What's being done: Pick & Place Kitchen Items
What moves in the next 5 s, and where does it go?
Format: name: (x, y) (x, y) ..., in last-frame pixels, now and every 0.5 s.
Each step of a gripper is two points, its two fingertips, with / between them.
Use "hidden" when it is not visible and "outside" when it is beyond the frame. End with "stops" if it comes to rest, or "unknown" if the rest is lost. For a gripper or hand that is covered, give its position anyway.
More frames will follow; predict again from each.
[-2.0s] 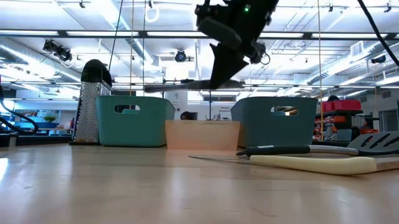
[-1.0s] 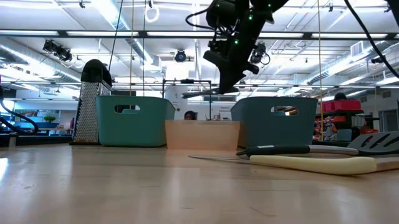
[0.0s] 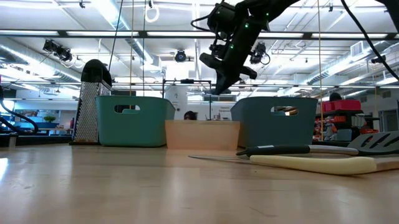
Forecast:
robot's right gripper: (217, 94)/(218, 95) (216, 94)/(217, 94) (211, 94)/(213, 94) (213, 90)/(214, 91) (264, 80)/(264, 82) (314, 37)/(313, 41) (334, 33)/(333, 39) (340, 113)/(333, 125) (317, 130)/(314, 134) (325, 155)/(323, 154) (332, 185)/(329, 179)

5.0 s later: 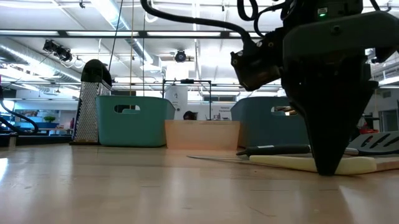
cream-handled carving fork: (287, 163) (279, 163) (262, 91) (241, 50) (227, 58) (219, 67) (218, 71) (215, 83) (211, 89) (211, 89) hidden
robot's right gripper: (332, 185)/(329, 179) (335, 173)/(333, 171) (294, 82)/(295, 87) (263, 45)/(266, 50) (243, 63)/(246, 66) (229, 73)/(232, 75) (222, 76)/(226, 78) (217, 86)/(220, 88) (212, 92)/(216, 94) stops

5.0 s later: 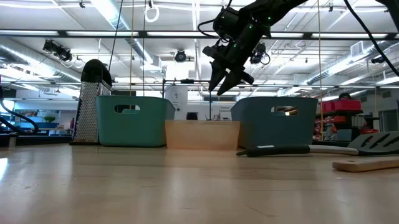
robot's left gripper: outside outside outside outside (7, 40)/(3, 38) outside outside outside outside outside outside
robot's right gripper: (210, 91)/(218, 95) (216, 83)/(220, 87) (228, 76)/(230, 80) (232, 64)/(234, 69) (232, 58)/(234, 63) (230, 59)/(232, 63) (225, 56)/(227, 61) (225, 56)/(227, 61) (225, 55)/(227, 60) (227, 51)/(229, 56) (226, 46)/(227, 52)

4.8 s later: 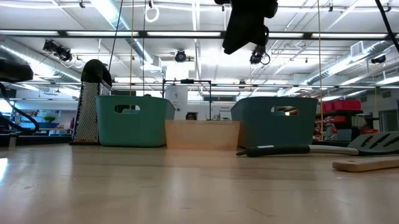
wooden-handled metal scoop: hidden hidden hidden hidden hidden (102, 43) (145, 2) hidden hidden hidden hidden
robot's left gripper: outside outside outside outside (18, 104)/(17, 104) (117, 44)/(117, 44) outside outside outside outside outside
robot's right gripper: (227, 48)/(228, 53) (224, 45)/(226, 51) (222, 47)/(224, 52) (222, 47)/(224, 52) (223, 49)/(224, 53) (231, 55)/(232, 58) (219, 48)/(220, 49) outside outside outside outside

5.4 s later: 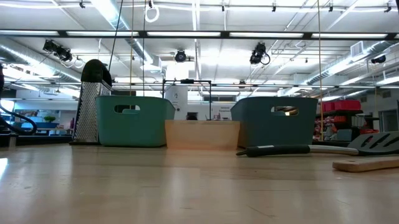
wooden-handled metal scoop: hidden hidden hidden hidden hidden hidden (266, 19) (266, 57) (269, 85) (278, 103) hidden
robot's right gripper: outside outside outside outside outside outside (261, 26)/(262, 27) (264, 69)/(266, 69) (263, 93)/(264, 94) (268, 110)/(272, 112) (263, 110)/(267, 111)

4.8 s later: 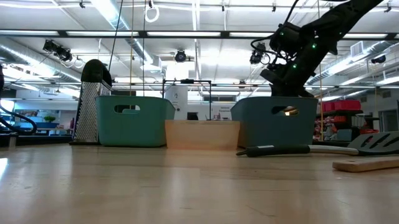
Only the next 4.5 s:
robot's right gripper: (268, 113)/(272, 114) (249, 94)/(251, 97) (248, 48)/(249, 54) (268, 11)/(267, 15) outside outside (334, 50)/(332, 53) (339, 90)/(334, 93) (342, 115)/(335, 115) (345, 137)/(339, 135)

